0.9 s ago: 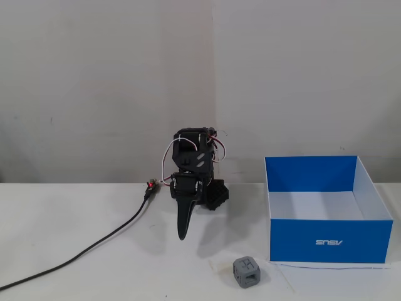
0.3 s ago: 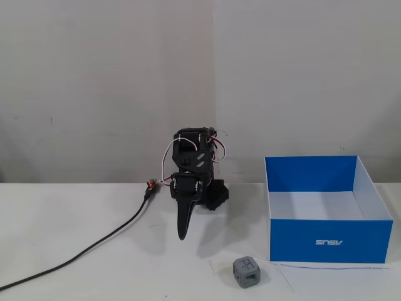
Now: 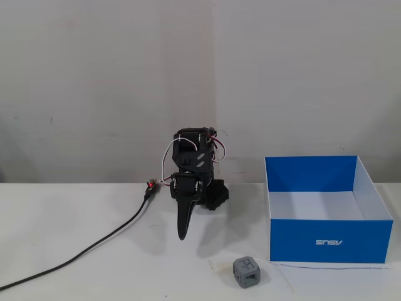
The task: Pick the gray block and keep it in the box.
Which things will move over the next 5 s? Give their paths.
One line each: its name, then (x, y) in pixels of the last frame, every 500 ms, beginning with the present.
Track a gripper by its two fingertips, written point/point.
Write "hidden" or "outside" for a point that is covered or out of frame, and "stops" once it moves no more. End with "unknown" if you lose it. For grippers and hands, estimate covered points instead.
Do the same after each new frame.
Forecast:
gray block: (247, 272) (247, 272) (247, 272) (247, 272) (247, 272) (247, 272) (247, 272) (247, 272) (245, 271) (246, 267) (270, 233)
gripper: (186, 242)/(186, 242) (186, 242)/(186, 242) (187, 242)/(187, 242) (192, 239)/(192, 239) (207, 230)/(207, 230) (223, 235)/(223, 235) (234, 247)/(244, 255) (240, 256)/(253, 269) (239, 265)/(252, 280) (242, 269)/(250, 278) (257, 241)/(267, 246)

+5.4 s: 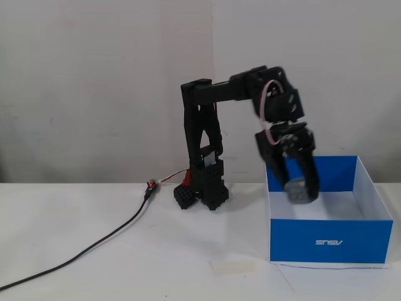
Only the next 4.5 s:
gray block: (301, 191) (325, 167) (297, 228) hidden hidden hidden hidden hidden hidden hidden
gripper: (296, 198)/(310, 198) (317, 175)/(331, 174) (312, 177)/(332, 177) (274, 196)/(274, 196) (190, 221)/(190, 221) (180, 231)/(180, 231) (188, 233)/(188, 233) (190, 240)/(190, 240) (190, 243)/(190, 243) (189, 243)/(189, 243)

